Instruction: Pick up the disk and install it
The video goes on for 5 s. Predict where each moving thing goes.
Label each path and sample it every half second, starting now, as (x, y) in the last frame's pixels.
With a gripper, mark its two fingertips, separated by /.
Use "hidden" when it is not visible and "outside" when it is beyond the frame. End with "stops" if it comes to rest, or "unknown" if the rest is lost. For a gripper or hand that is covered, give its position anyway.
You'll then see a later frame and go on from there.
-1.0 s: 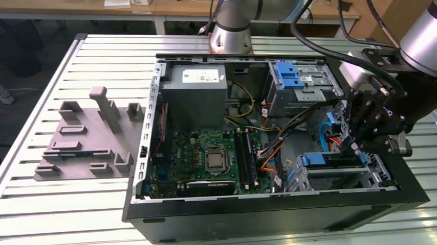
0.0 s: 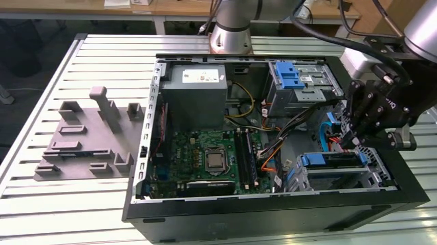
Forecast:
gripper: (347, 145)/(348, 145) (341, 145)/(341, 145) (340, 141)/(340, 142) (341, 135)/(342, 135) (341, 130)/(342, 130) (339, 125)/(339, 125) (338, 124)/(339, 125) (337, 122)/(339, 125) (335, 120)/(338, 124) (333, 119)/(337, 126) (332, 121)/(336, 128)

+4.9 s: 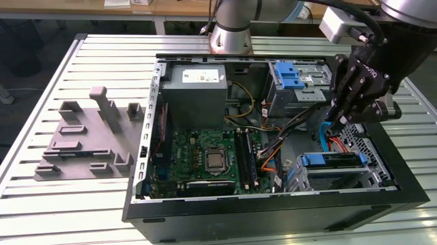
gripper: (332, 121)/(336, 127) (332, 122)/(336, 129) (332, 123)/(335, 130) (332, 127)/(334, 129) (332, 128)/(333, 130) (332, 128)/(333, 131) (331, 128)/(334, 134) (331, 130)/(333, 133) (330, 127)/(331, 130) (330, 133)/(332, 136) (331, 139)/(333, 142)

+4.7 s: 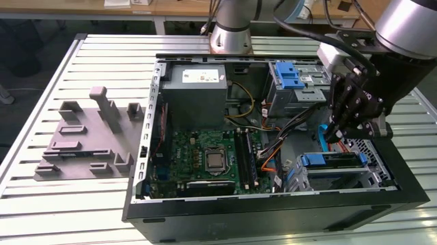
gripper: (331, 136)/(332, 139) (331, 139)/(333, 142) (332, 141)/(333, 144) (334, 148)/(335, 151) stops

